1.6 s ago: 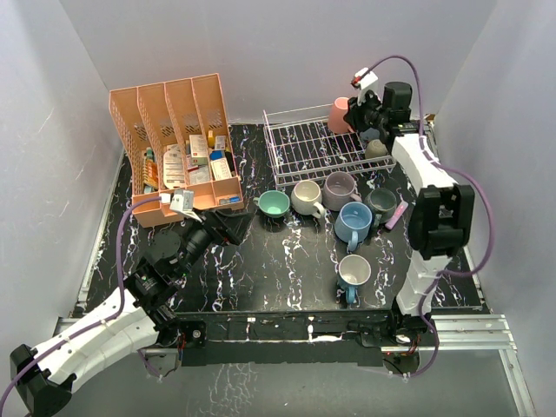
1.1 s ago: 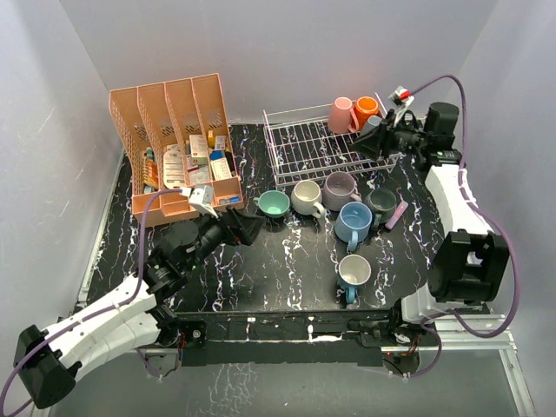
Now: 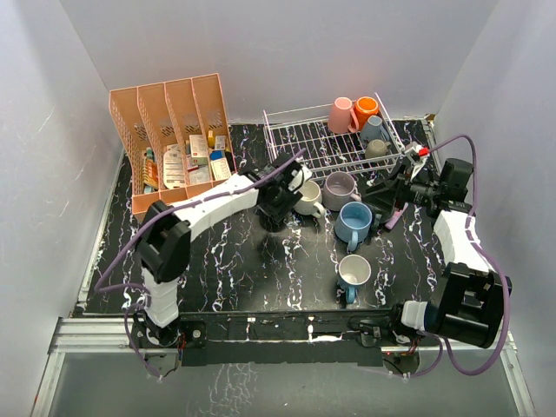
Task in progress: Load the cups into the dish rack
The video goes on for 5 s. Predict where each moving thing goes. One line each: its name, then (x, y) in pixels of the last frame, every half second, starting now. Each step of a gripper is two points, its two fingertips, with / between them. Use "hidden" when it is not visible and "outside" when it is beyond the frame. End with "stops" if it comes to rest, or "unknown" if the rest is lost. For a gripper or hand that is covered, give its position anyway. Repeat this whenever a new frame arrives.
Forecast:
mint green cup: hidden hidden (274, 204) (274, 204) (272, 205) (264, 215) (266, 212) (279, 210) (294, 205) (304, 209) (311, 209)
robot's left gripper: (269, 207)/(278, 216) (274, 206)/(281, 215) (278, 212)/(282, 218) (280, 214)/(282, 217) (281, 217)/(282, 217) (277, 225)/(277, 225) (275, 216)/(276, 216) (284, 206)/(284, 206) (293, 200)/(293, 200) (304, 206)/(304, 206) (310, 209)/(310, 209)
robot's right gripper: (363, 198)/(366, 191) (363, 198)/(366, 191) (363, 199)/(366, 192) (363, 199)/(366, 192) (363, 199)/(366, 192) (363, 199)/(366, 192) (362, 202)/(364, 195) (361, 208)/(362, 199) (358, 211)/(360, 201) (343, 217)/(343, 201) (328, 225)/(327, 204)

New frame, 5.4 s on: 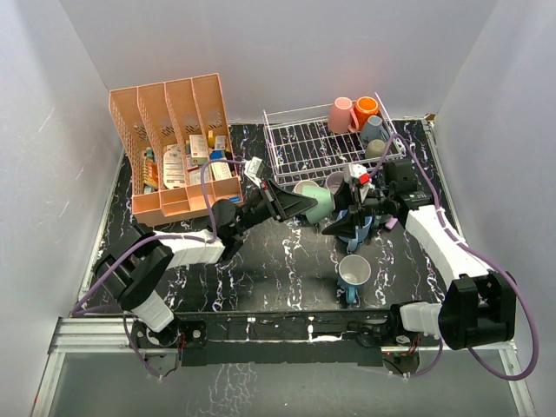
mint green cup: (318, 204) (320, 201) (321, 200) (323, 198) (327, 188) (330, 175) (331, 160) (333, 143) (337, 135) (342, 135) (346, 136)
robot's left gripper: (316, 201)/(316, 201) (318, 196)/(318, 196) (318, 196)/(318, 196) (306, 204)/(305, 205) (274, 205)/(279, 214) (256, 213)/(269, 221) (252, 216)/(267, 223) (249, 218)/(265, 224) (246, 219)/(262, 225) stops
robot's right gripper: (322, 232)/(320, 212) (321, 221)/(320, 213) (320, 219)/(320, 216) (324, 217)/(323, 214) (330, 207)/(330, 205) (338, 189)/(339, 187) (343, 174)/(344, 172) (344, 160)/(345, 158) (347, 150)/(348, 148) (351, 148)/(353, 147) (353, 148)/(356, 147)

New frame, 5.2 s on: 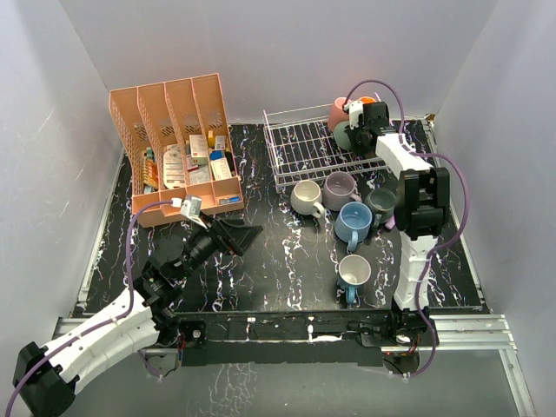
robot's right gripper: (355, 149)/(357, 148) (356, 151)/(358, 150) (355, 150)/(360, 148) (357, 146)/(363, 143) (353, 136)/(361, 132) (339, 139)/(340, 138) (348, 138)/(349, 137) (345, 146)/(348, 144) (360, 143)/(361, 143) (364, 144)/(365, 143) (360, 145)/(360, 145)

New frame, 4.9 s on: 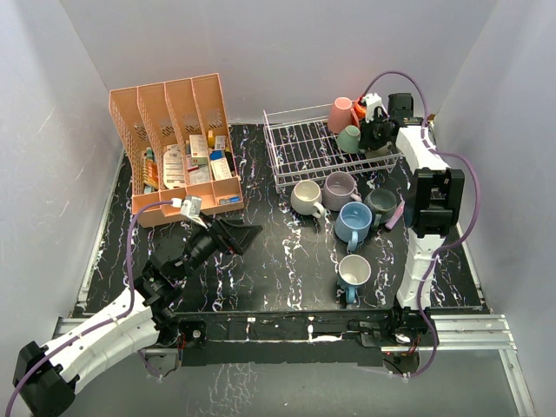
robot's left gripper: (245, 221)/(261, 226) (245, 221)/(261, 226) (245, 221)/(261, 226) (246, 221)/(262, 225) (252, 221)/(269, 224) (273, 210)/(292, 210) (300, 195)/(312, 195) (305, 181)/(319, 179) (311, 179)/(323, 178) (310, 182)/(320, 182) (310, 186)/(318, 184)
robot's right gripper: (360, 145)/(360, 145) (359, 146)/(360, 145) (364, 141)/(365, 141) (360, 136)/(364, 134) (347, 164)/(351, 160) (359, 195)/(365, 189) (367, 195)/(373, 189) stops

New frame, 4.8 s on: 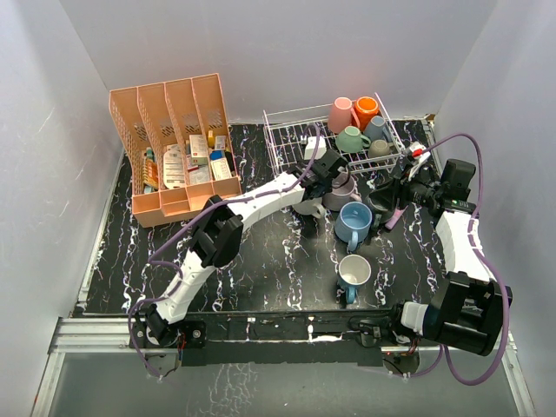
cream speckled mug: (307, 198) (305, 200) (297, 203) (284, 206) (282, 207) (287, 187) (289, 171) (295, 168) (304, 156) (311, 150) (319, 145)
robot's left gripper: (309, 184)/(319, 183) (312, 187)/(318, 186) (311, 192)/(311, 192) (294, 194)/(295, 193) (287, 200)/(288, 200) (286, 182)/(286, 182) (286, 170)/(286, 170) (290, 169)/(290, 169) (299, 159)/(299, 159) (304, 147)/(304, 147) (317, 147)/(316, 147)
robot's right gripper: (370, 194)/(377, 188) (370, 194)/(377, 188) (370, 194)/(377, 188) (368, 195)/(373, 189) (363, 201)/(366, 194) (351, 192)/(353, 183) (343, 183)/(345, 172) (335, 210)/(335, 192) (316, 212)/(318, 195) (309, 190)/(314, 177) (307, 180)/(310, 167)

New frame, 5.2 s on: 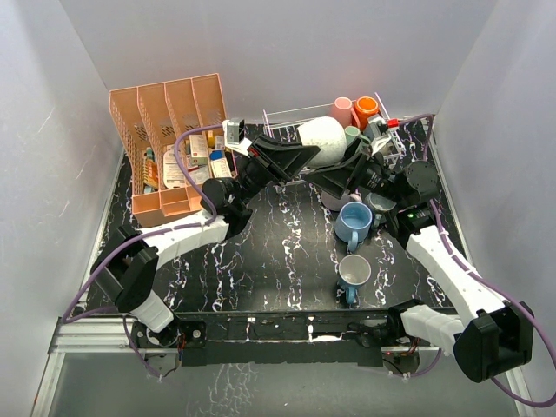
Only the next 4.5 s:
cream speckled mug: (321, 143) (320, 140) (318, 143) (317, 147) (318, 141) (321, 115) (320, 123) stops
robot's left gripper: (316, 146)/(316, 146) (312, 142)/(312, 143) (305, 144)/(304, 151) (283, 161)/(283, 171) (262, 172)/(270, 183) (253, 196)/(265, 203) (248, 201)/(261, 206) stops
robot's right gripper: (307, 180)/(310, 167) (309, 175)/(309, 173) (308, 179)/(309, 177) (312, 180)/(313, 178) (318, 170)/(319, 168) (327, 142)/(329, 140) (327, 143)/(329, 141) (322, 142)/(325, 141) stops

